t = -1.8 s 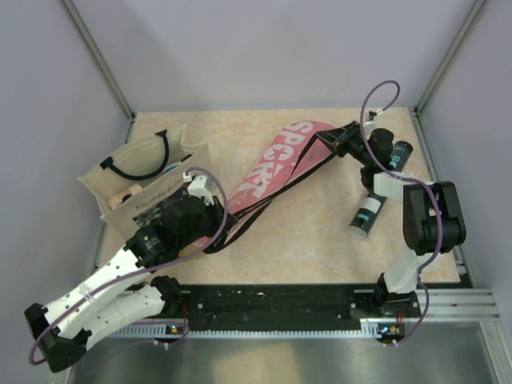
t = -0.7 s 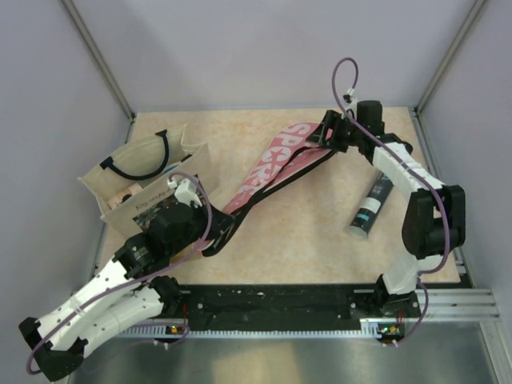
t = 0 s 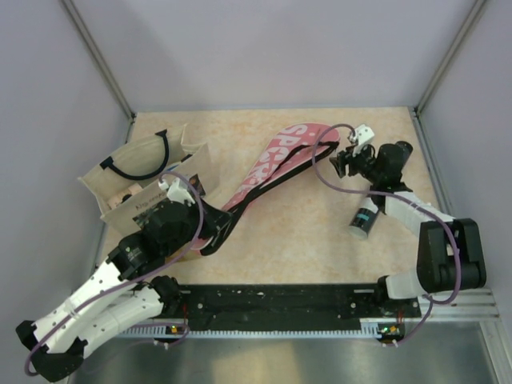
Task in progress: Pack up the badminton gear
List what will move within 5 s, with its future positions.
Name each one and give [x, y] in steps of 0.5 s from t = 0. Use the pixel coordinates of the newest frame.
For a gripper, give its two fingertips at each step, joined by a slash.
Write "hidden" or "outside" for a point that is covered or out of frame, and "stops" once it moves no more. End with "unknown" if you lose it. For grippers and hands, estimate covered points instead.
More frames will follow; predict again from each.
pink racket bag: [277, 168] [275, 169] [274, 169] [274, 169] [274, 169] [269, 171] [269, 173] [267, 173] [266, 174] [262, 174] [262, 174]
robot's right gripper: [331, 158]/[345, 148] [331, 157]/[343, 148] [328, 154]/[340, 147] [329, 147]/[333, 145] [326, 151]/[326, 151] [332, 156]/[332, 156] [330, 158]/[340, 151] [324, 141]/[333, 134] [327, 138]/[332, 135] [328, 131]/[328, 131] [327, 132]/[331, 129]

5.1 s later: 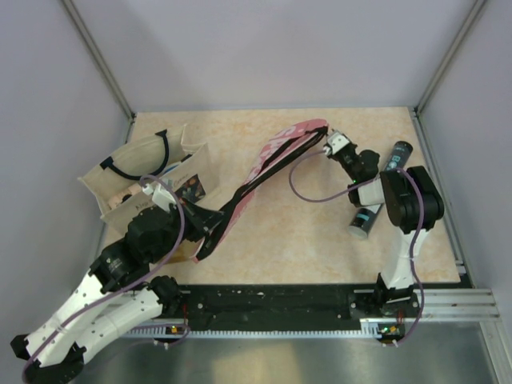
pink racket bag: [262, 174] [261, 173] [265, 169] [272, 166] [278, 165] [283, 172] [285, 176] stops
robot's left gripper: [225, 214]/[225, 214] [225, 213]/[225, 213] [227, 213]/[227, 213] [228, 212]/[228, 212] [238, 215]/[238, 215] [245, 220]/[248, 219] [227, 219]/[235, 215] [225, 257]/[234, 252] [236, 261]/[239, 258] [234, 256]/[234, 256] [233, 253]/[233, 253]
robot's right gripper: [326, 134]/[330, 130] [325, 130]/[325, 130] [320, 141]/[320, 141] [301, 159]/[301, 159] [269, 194]/[269, 194] [266, 214]/[266, 214] [277, 223]/[277, 223] [280, 229]/[280, 229] [280, 232]/[280, 232] [270, 251]/[270, 251] [261, 268]/[261, 268]

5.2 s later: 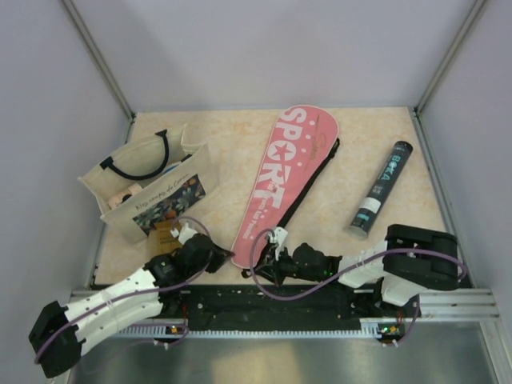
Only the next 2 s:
robot's left gripper: [231, 253]/[231, 253] [230, 250]/[230, 250] [232, 245]/[233, 245] [220, 222]/[238, 218] [198, 191]/[222, 196]
robot's right gripper: [253, 270]/[253, 270] [245, 266]/[246, 266] [259, 267]/[272, 260] [295, 229]/[320, 225] [295, 201]/[326, 200]

